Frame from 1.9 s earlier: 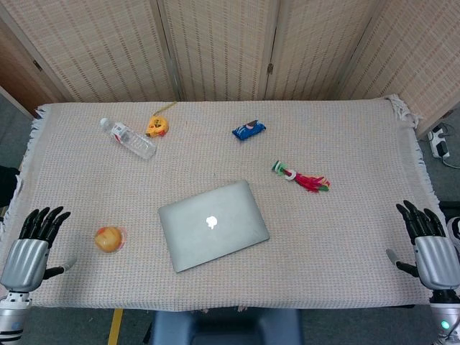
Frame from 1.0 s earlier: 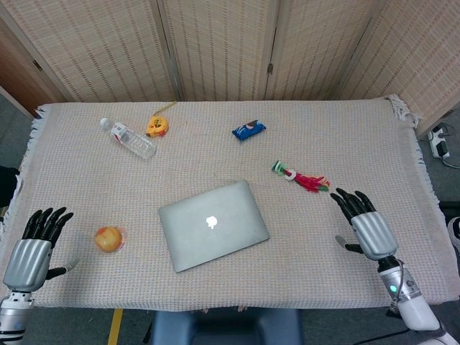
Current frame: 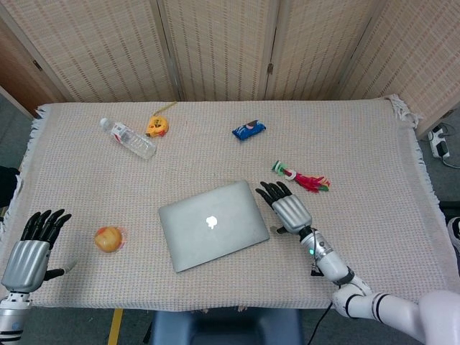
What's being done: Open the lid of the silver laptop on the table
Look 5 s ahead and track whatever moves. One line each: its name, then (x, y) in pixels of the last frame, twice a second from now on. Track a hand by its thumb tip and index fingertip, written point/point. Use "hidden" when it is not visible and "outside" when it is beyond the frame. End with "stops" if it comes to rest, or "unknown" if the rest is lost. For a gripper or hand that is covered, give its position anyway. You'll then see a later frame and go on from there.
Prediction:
silver laptop: (213, 225) (208, 225) (194, 225) (181, 224) (181, 224) (181, 224) (181, 224) (181, 224) (181, 222) (182, 215) (186, 203)
left robot hand: (76, 261)/(71, 215) (76, 262)/(71, 216) (77, 263)/(71, 216) (77, 261)/(72, 215) (117, 252)/(123, 207) (173, 258)/(191, 220) (189, 258)/(211, 223) (182, 259)/(204, 224) (177, 256)/(196, 218) (175, 249)/(192, 214) (182, 226)/(193, 196)
right robot hand: (270, 228)/(256, 189) (261, 232)/(243, 195) (245, 243)/(220, 208) (229, 249)/(199, 218) (277, 229)/(256, 189) (304, 229)/(290, 185) (307, 231)/(294, 187) (305, 232)/(293, 188) (305, 233)/(293, 189) (305, 234)/(292, 190) (297, 244)/(282, 207)

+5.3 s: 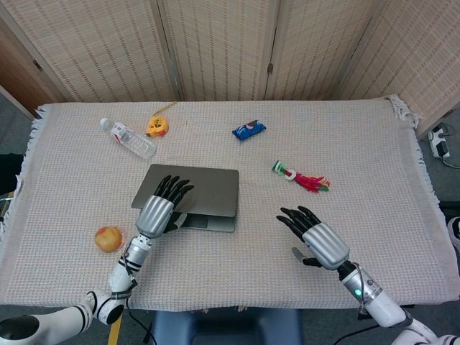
silver laptop: (188, 197) (189, 193) (189, 191) (189, 188) (189, 184) (190, 180) (191, 174) (191, 169) stops
left robot hand: (186, 213)/(194, 186) (190, 205)/(197, 177) (190, 203)/(198, 176) (189, 198)/(197, 171) (188, 183)/(195, 151) (182, 156)/(185, 123) (166, 143)/(162, 109) (150, 135)/(139, 101) (148, 131)/(134, 97) (140, 139)/(127, 104) (117, 167)/(105, 130)
right robot hand: (293, 249)/(277, 216) (266, 257)/(242, 239) (240, 243)/(217, 227) (230, 236)/(208, 222) (227, 235)/(206, 221) (228, 233)/(207, 218) (229, 231)/(209, 216) (231, 229)/(211, 214) (232, 230)/(212, 214) (237, 223)/(218, 205) (281, 211)/(262, 189)

